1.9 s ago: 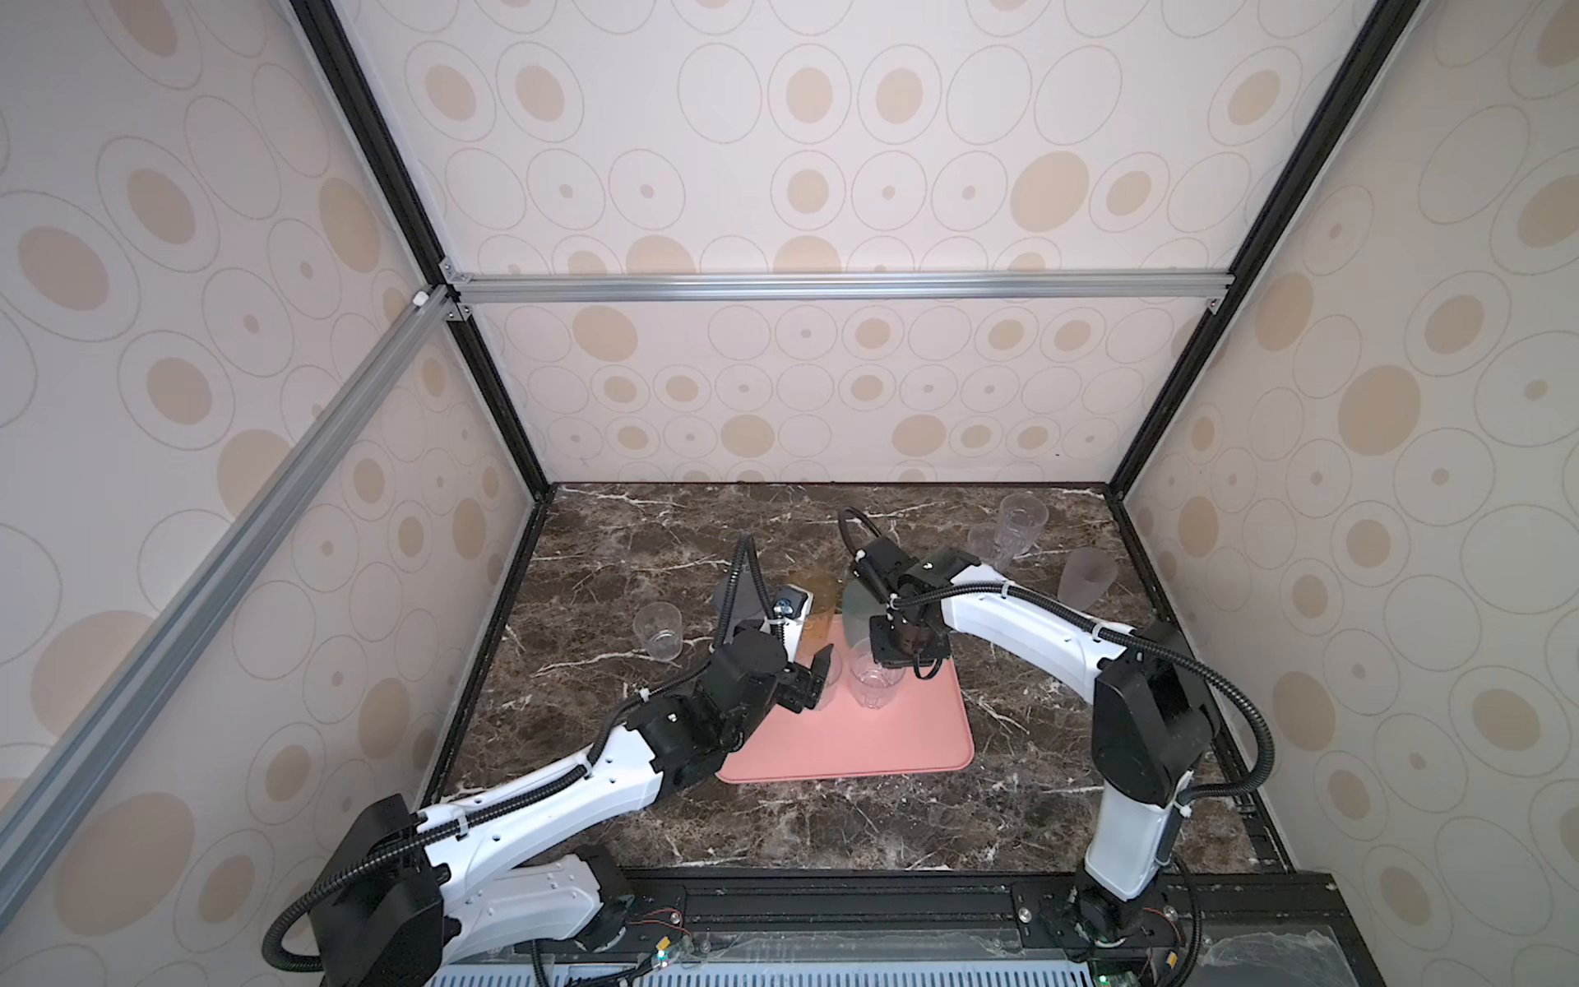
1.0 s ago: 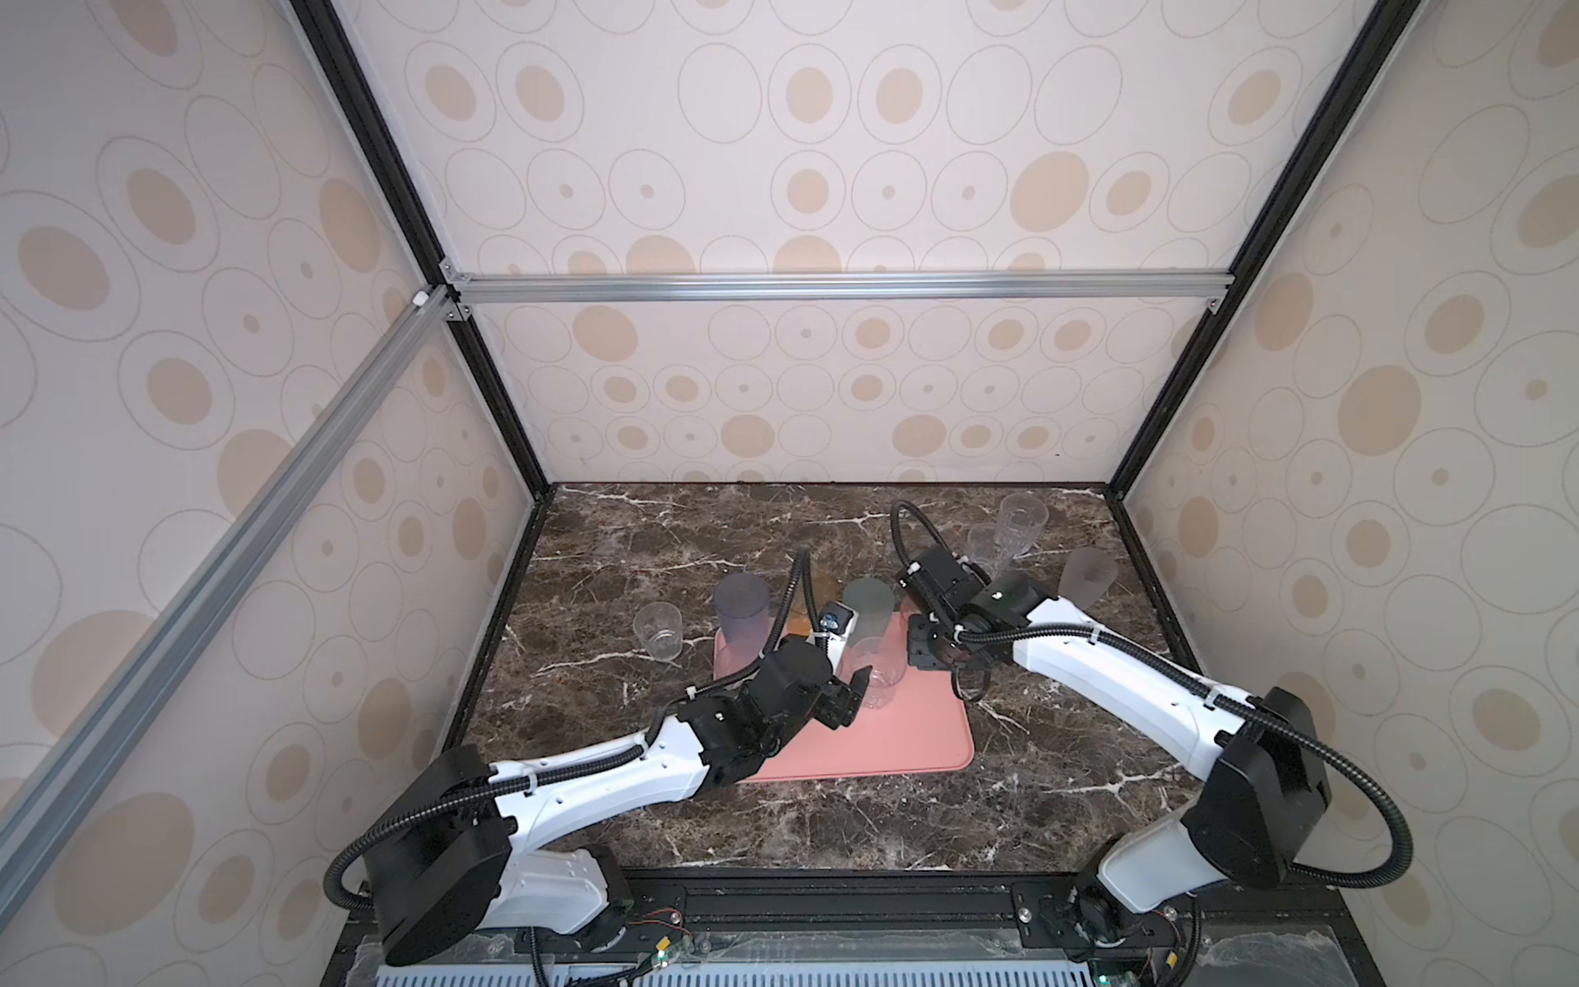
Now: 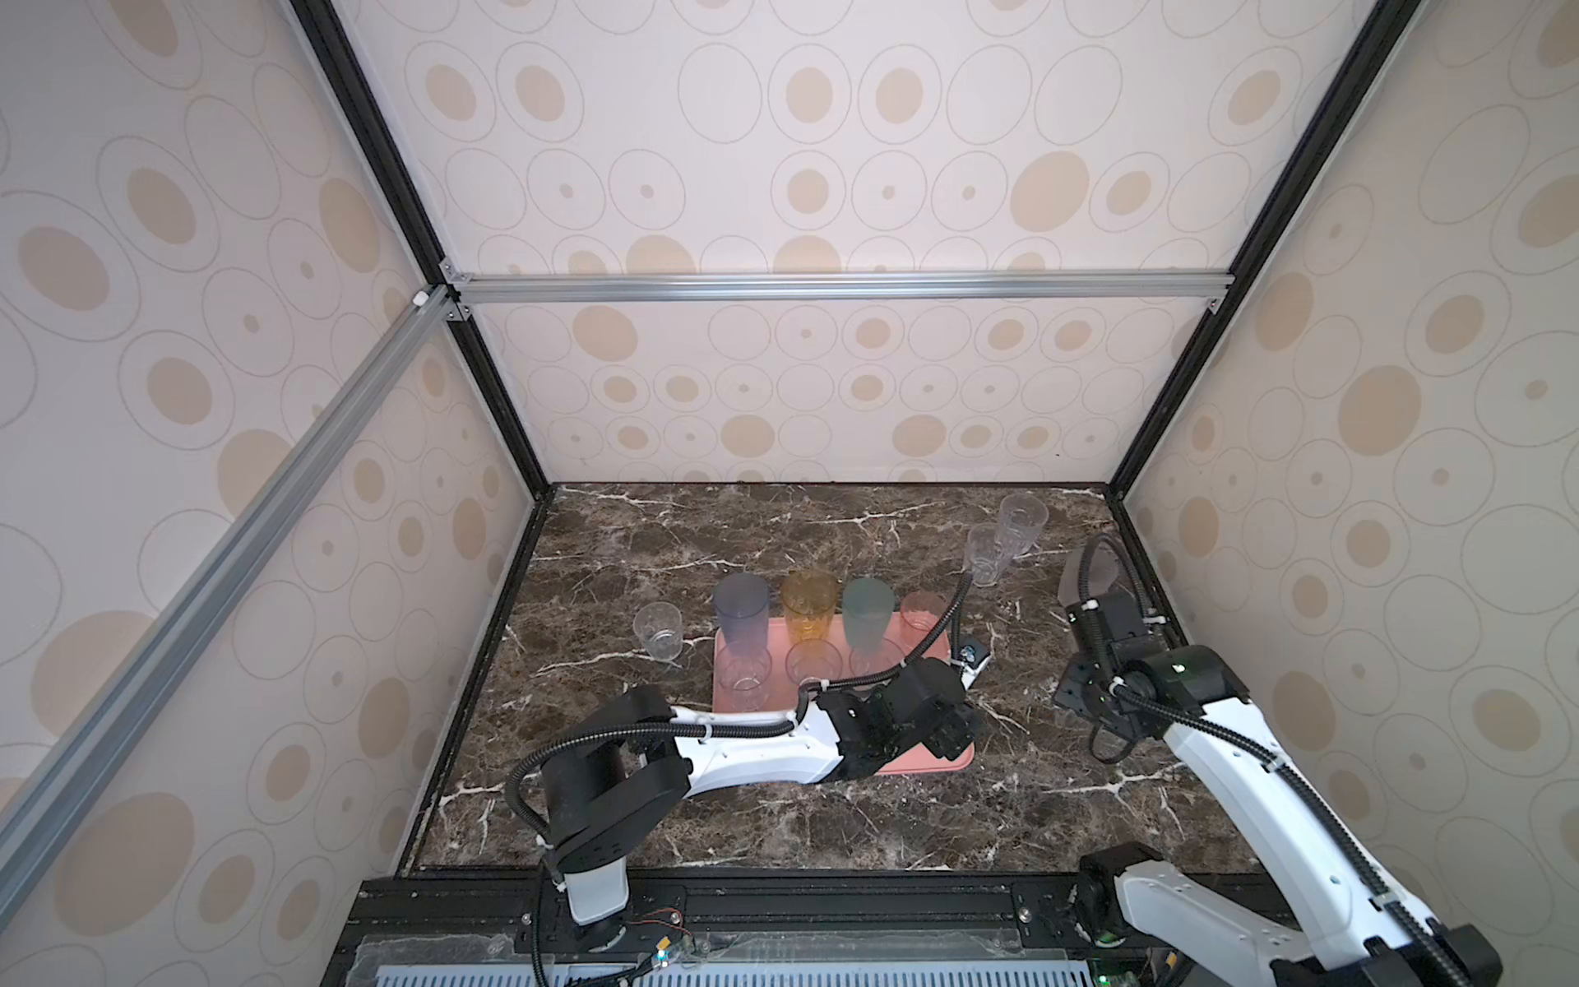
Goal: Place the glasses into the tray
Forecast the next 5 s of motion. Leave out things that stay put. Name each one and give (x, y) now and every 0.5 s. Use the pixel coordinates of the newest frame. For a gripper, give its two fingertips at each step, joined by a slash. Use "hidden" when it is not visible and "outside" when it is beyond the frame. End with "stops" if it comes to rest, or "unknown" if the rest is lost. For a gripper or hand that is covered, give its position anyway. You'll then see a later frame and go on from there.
clear faceted glass: (1155, 708) (1155, 708) (1155, 708) (1150, 706) (1145, 701) (1088, 702) (1032, 703) (1011, 701) (1010, 701) (1013, 695) (982, 664)
robot's left gripper: (938, 672)/(980, 713) (962, 653)/(1003, 702) (949, 652)/(988, 700) (947, 654)/(985, 703) (941, 649)/(979, 697) (900, 628)/(946, 672) (873, 640)/(920, 679) (893, 651)/(937, 689) (925, 672)/(964, 715) (921, 668)/(960, 712) (826, 588)/(881, 622)
robot's right gripper: (1070, 689)/(1108, 709) (1147, 687)/(1184, 723) (1123, 655)/(1152, 680) (1121, 660)/(1139, 674) (1121, 674)/(1124, 676) (1062, 668)/(1064, 670) (990, 689)/(993, 690) (1021, 656)/(1045, 662) (1033, 695)/(1052, 701) (1043, 708)/(1044, 708) (1005, 663)/(1007, 663)

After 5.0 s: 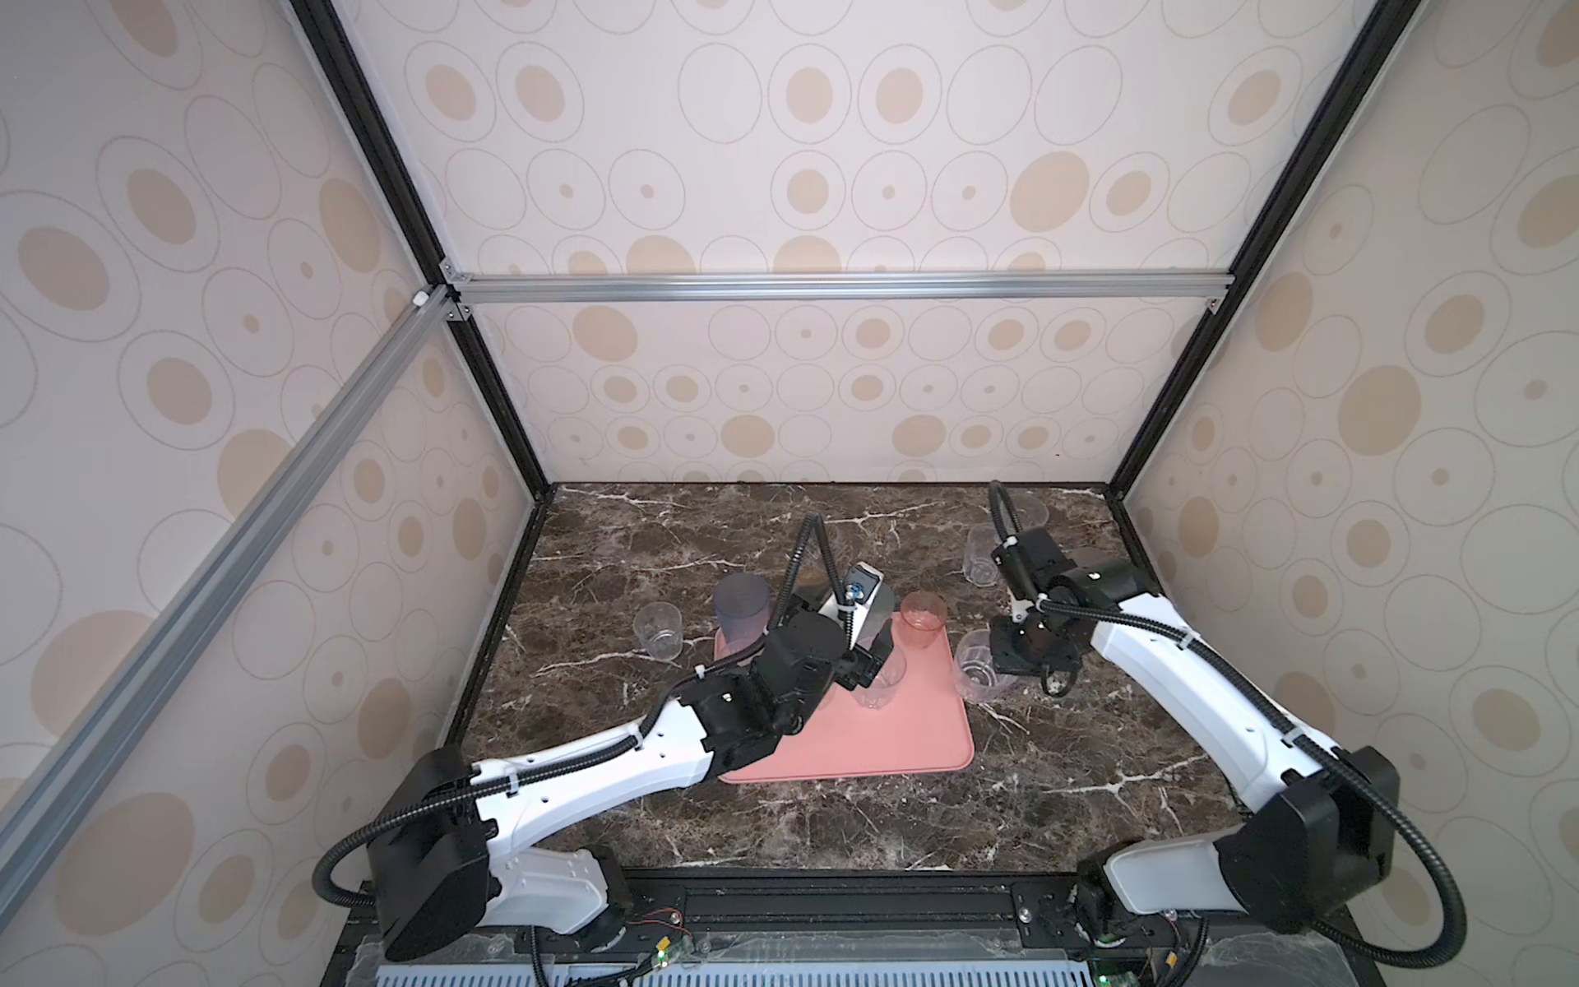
clear faceted glass: (984, 664) (950, 670) (930, 672) stops
small clear glass: (984, 555) (984, 555) (984, 555) (984, 555) hidden (984, 555) (984, 555) (984, 555) (974, 561) (945, 562) (891, 616)
robot's left gripper: (834, 588)/(888, 623) (788, 615)/(841, 646) (789, 618)/(841, 649) (791, 621)/(843, 653) (803, 619)/(854, 650) (877, 574)/(926, 611) (904, 512)/(950, 549) (886, 515)/(930, 553) (847, 521)/(895, 559) (763, 546)/(820, 578) (654, 616)/(720, 633)
robot's right gripper: (1012, 663)/(1013, 663) (963, 666)/(964, 666) (955, 663)/(956, 663) (948, 660)/(965, 658) (948, 635)/(968, 633) (962, 572)/(982, 577) (1034, 549)/(1051, 561) (1006, 544)/(1022, 554) (1000, 561)/(1001, 562) (982, 555)/(984, 556) (932, 601)/(933, 601)

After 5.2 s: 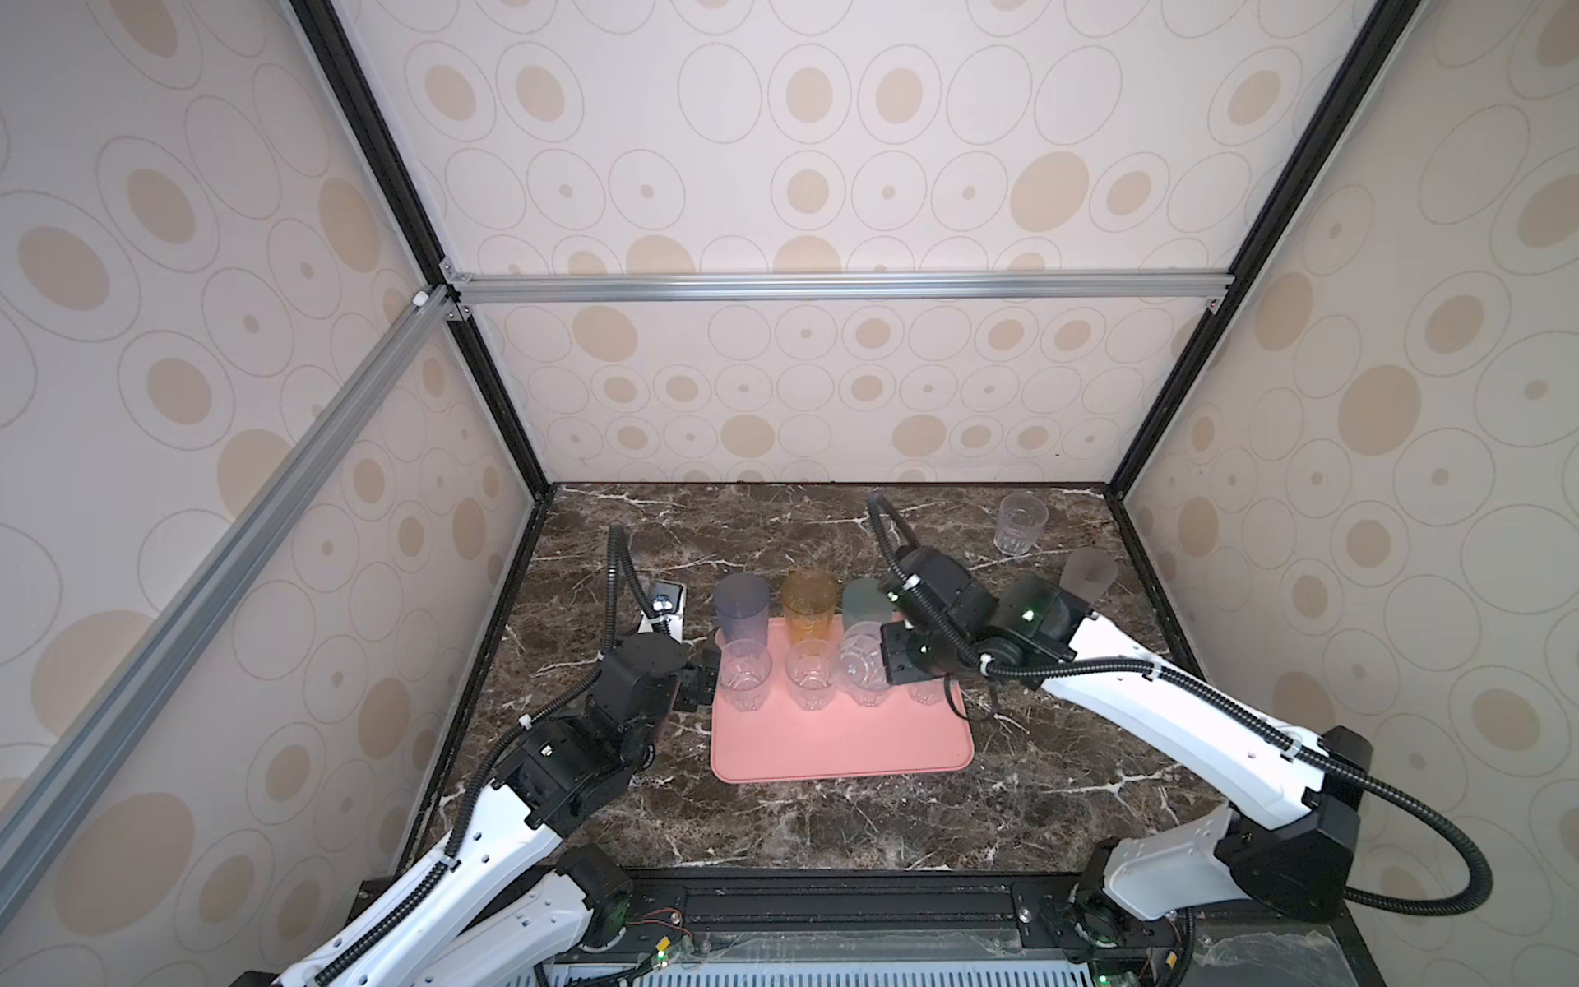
small clear glass: (866, 654) (777, 750) (745, 740) stops
robot's left gripper: (641, 628)/(707, 639) (632, 649)/(693, 650) (613, 661)/(669, 652) (613, 660)/(668, 650) (614, 643)/(668, 633) (665, 584)/(717, 584) (750, 607)/(802, 622) (798, 598)/(848, 619) (826, 584)/(874, 613) (841, 573)/(893, 613) (841, 573)/(893, 613)
robot's right gripper: (895, 650)/(897, 650) (805, 728)/(807, 728) (768, 724)/(769, 723) (759, 724)/(767, 720) (775, 675)/(794, 668) (874, 607)/(893, 610) (899, 600)/(918, 606) (968, 566)/(986, 576) (1043, 531)/(1058, 544) (1036, 515)/(1050, 528) (1023, 523)/(1030, 529)

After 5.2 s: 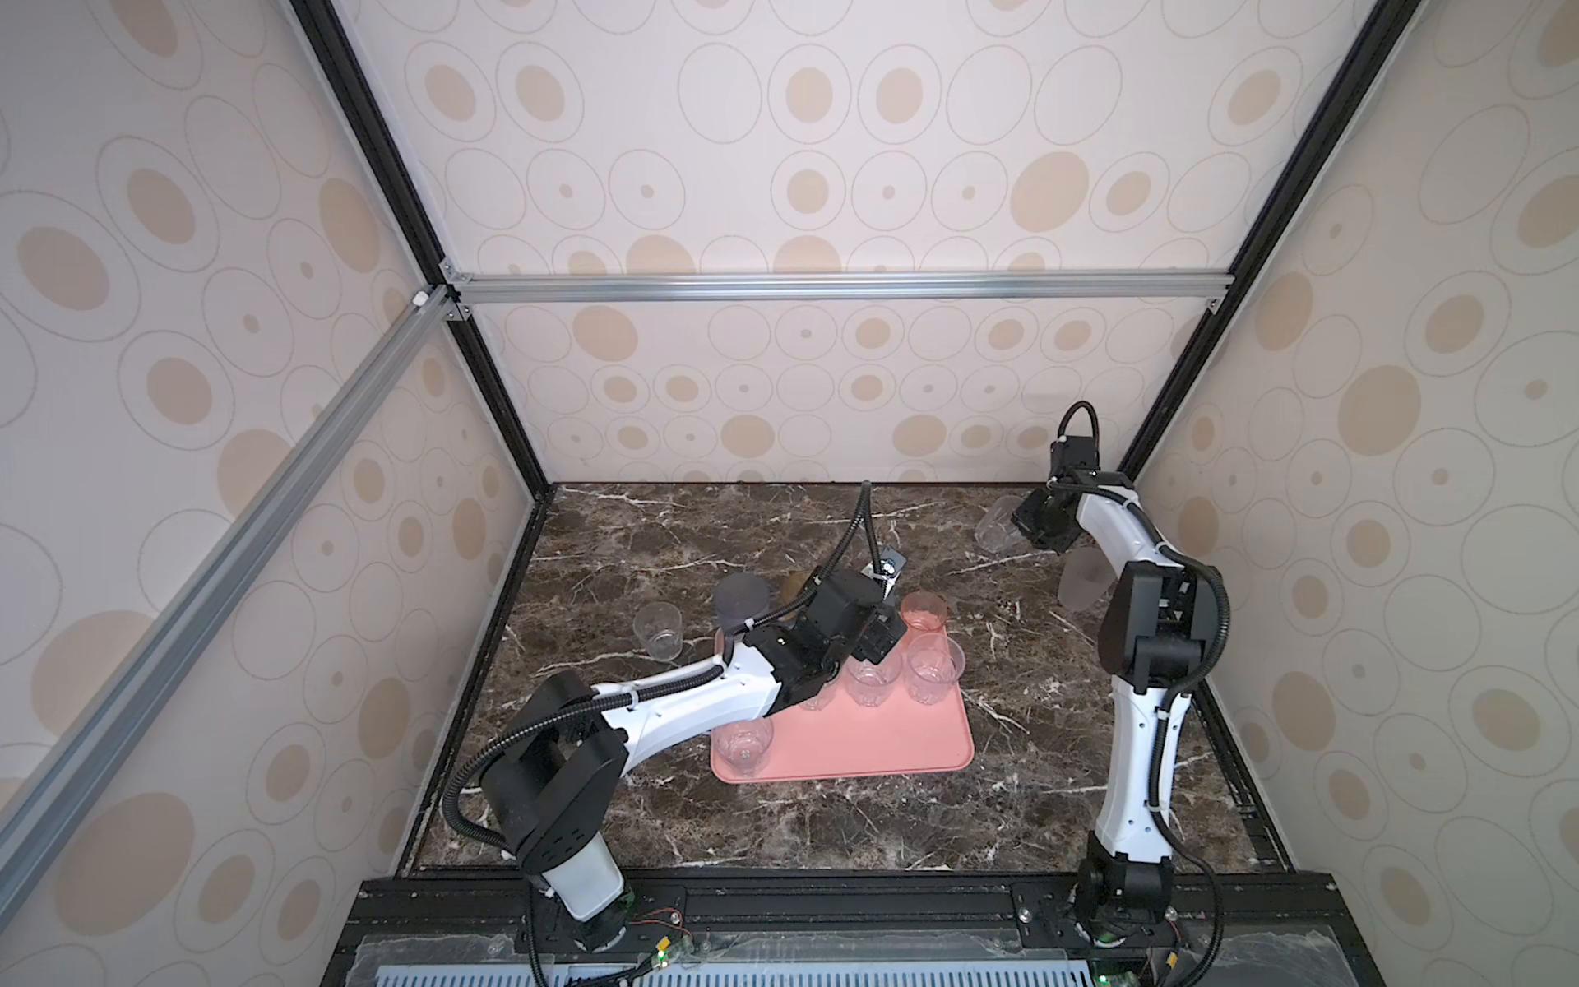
clear faceted glass: (1002, 523) (983, 509) (940, 546) (902, 620) (875, 680) (863, 703) (851, 711) (834, 721) (814, 731) stops
robot's left gripper: (841, 573)/(893, 613) (831, 574)/(885, 614) (779, 587)/(839, 623) (715, 621)/(780, 652) (701, 640)/(766, 669) (699, 651)/(765, 678) (700, 652)/(765, 678) (700, 652)/(766, 676) (698, 656)/(763, 679) (698, 657)/(763, 680) (705, 635)/(773, 657)
robot's right gripper: (1023, 530)/(1025, 531) (1007, 516)/(1009, 517) (969, 546)/(971, 547) (930, 616)/(932, 617) (905, 680)/(907, 680) (894, 697)/(895, 697) (892, 696)/(894, 696) (860, 709)/(862, 709) (844, 720)/(845, 719) (835, 724)/(837, 723) (825, 684)/(847, 680)

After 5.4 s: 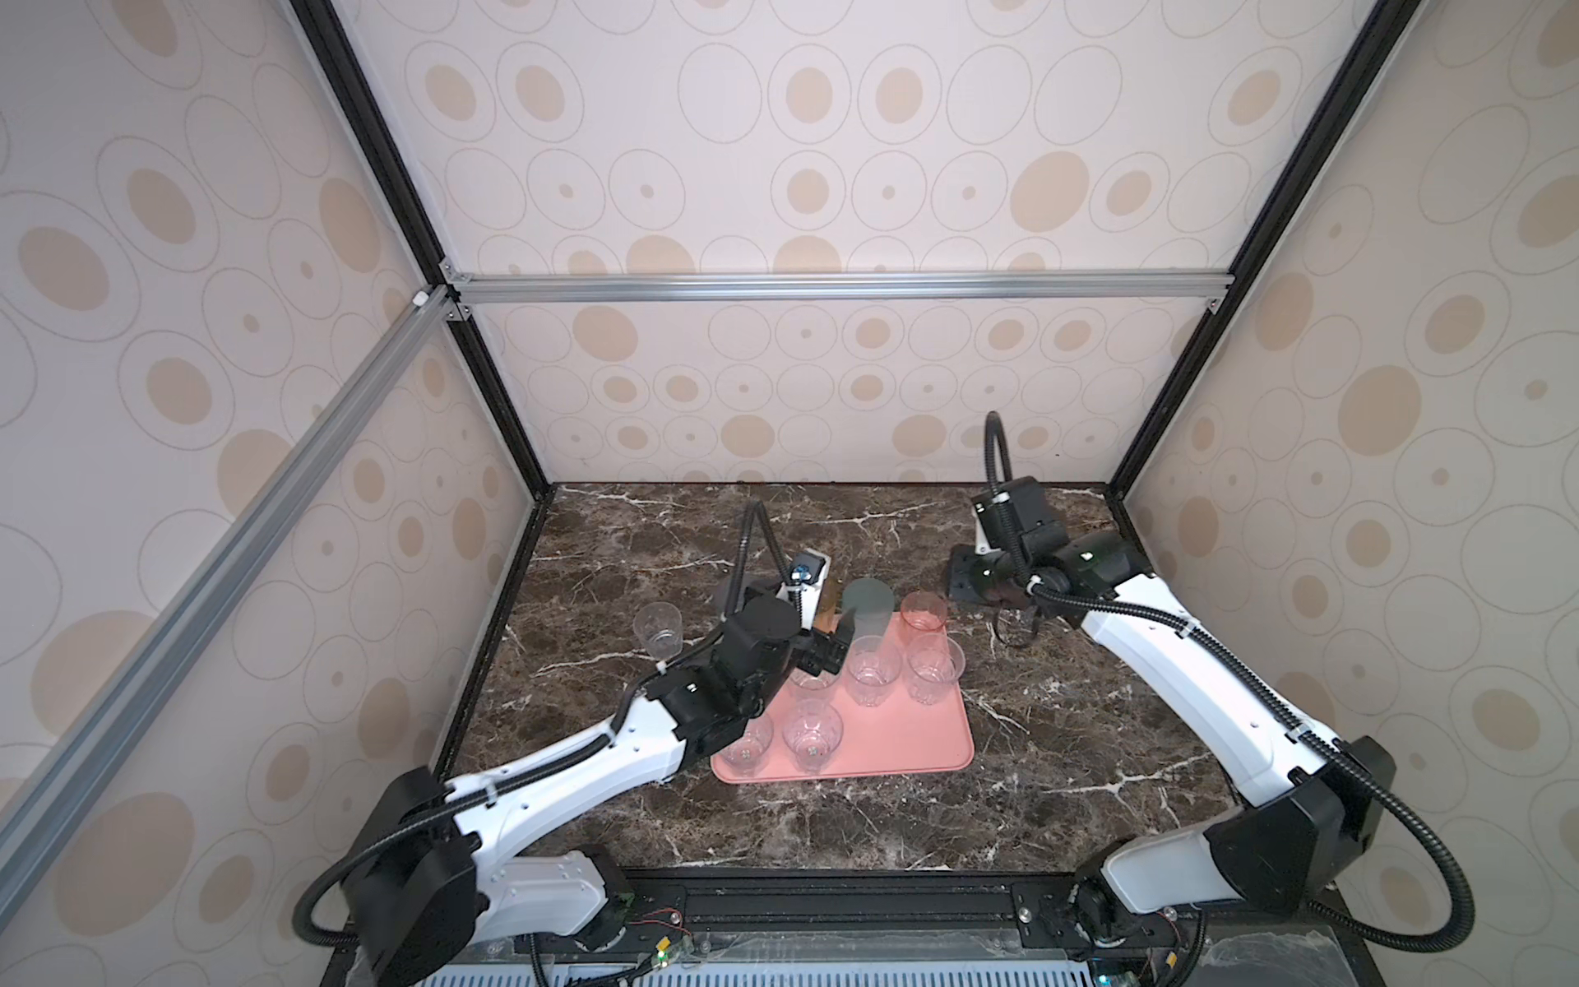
frosted glass: hidden (1086, 580) (1086, 580) (1084, 581) (1081, 582) (1019, 619) (1013, 626) (1008, 633) (989, 626) (967, 617) (920, 680)
robot's left gripper: (789, 582)/(850, 610) (897, 564)/(949, 607) (896, 569)/(945, 616) (897, 569)/(945, 616) (894, 569)/(943, 614) (882, 573)/(933, 616) (874, 576)/(927, 619) (914, 583)/(965, 633) (921, 585)/(971, 637) (864, 557)/(920, 605) (754, 578)/(818, 614)
robot's right gripper: (942, 576)/(965, 580) (1032, 565)/(1055, 583) (1053, 527)/(1081, 543) (1052, 553)/(1074, 563) (1060, 566)/(1061, 566) (994, 603)/(996, 603) (977, 622)/(991, 623) (1032, 612)/(1057, 621) (1027, 640)/(1029, 640) (996, 617)/(998, 618) (947, 677)/(948, 677)

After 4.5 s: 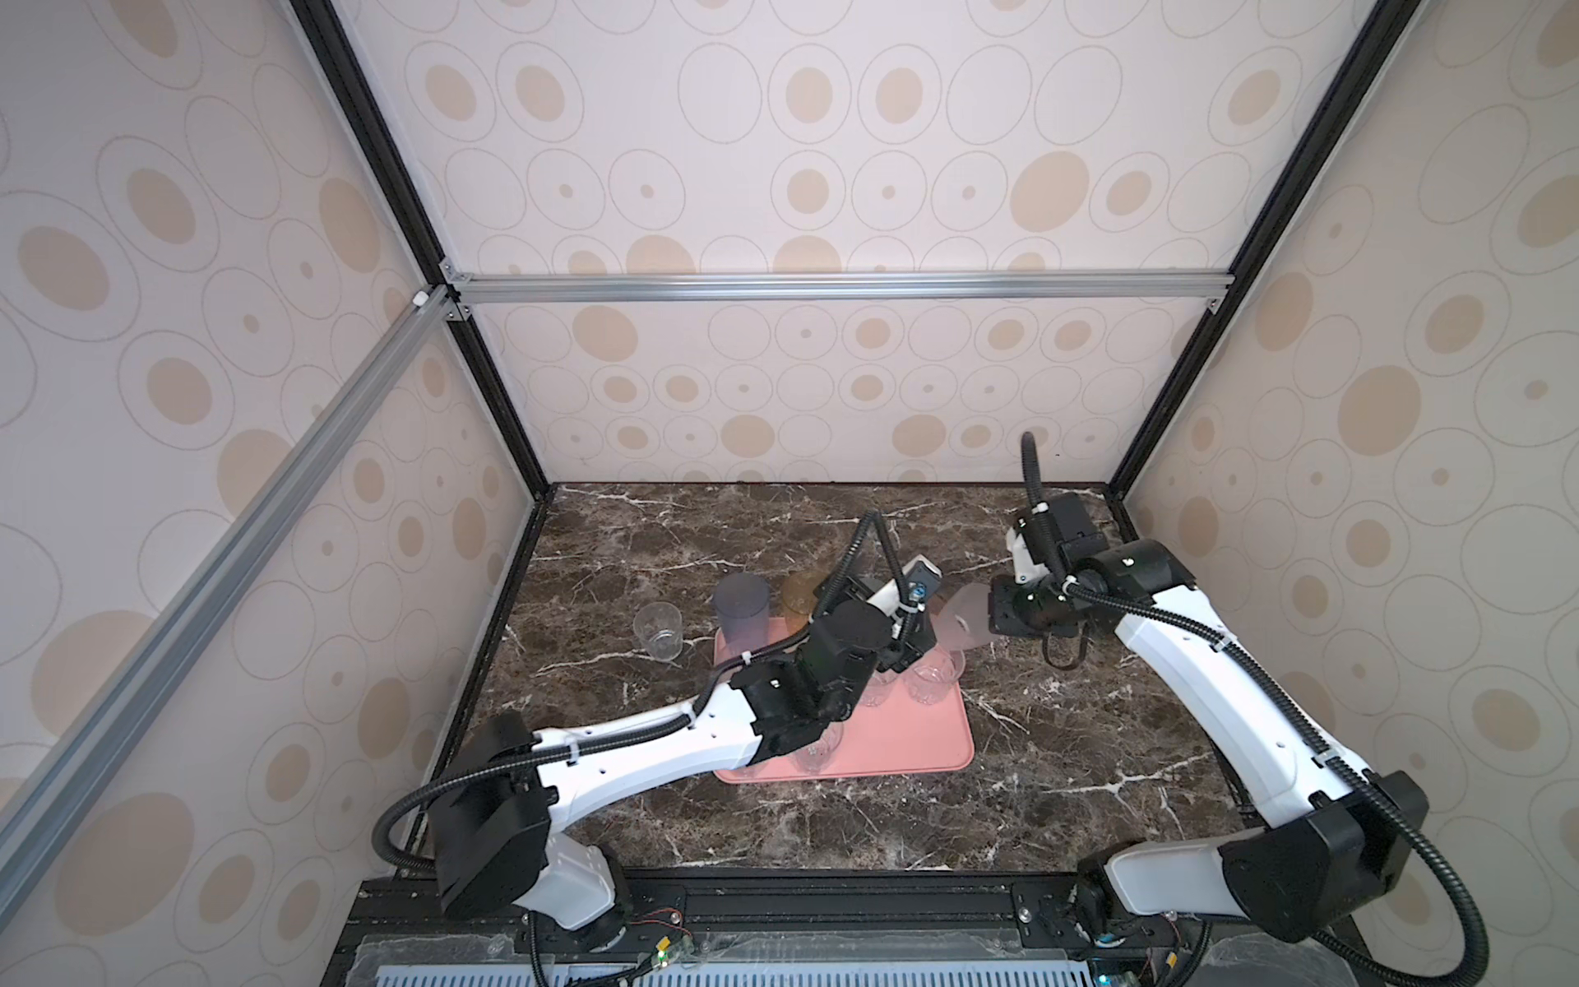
frosted glass: (967, 617) (920, 680) (895, 722) (879, 728) stops
robot's left gripper: (864, 557)/(920, 605) (754, 578)/(818, 614) (743, 611)/(807, 642) (742, 619)/(805, 650) (737, 623)/(801, 654) (635, 603)/(699, 610) (605, 617)/(656, 608) (615, 610)/(652, 603) (625, 612)/(649, 609) (639, 618)/(646, 617) (641, 597)/(644, 597)
robot's right gripper: (996, 617)/(998, 618) (947, 677)/(948, 677) (915, 716)/(917, 716) (901, 724)/(903, 724) (885, 725)/(907, 718) (886, 666)/(911, 659) (892, 668)/(920, 661) (828, 635)/(866, 625) (805, 652)/(841, 640) stops

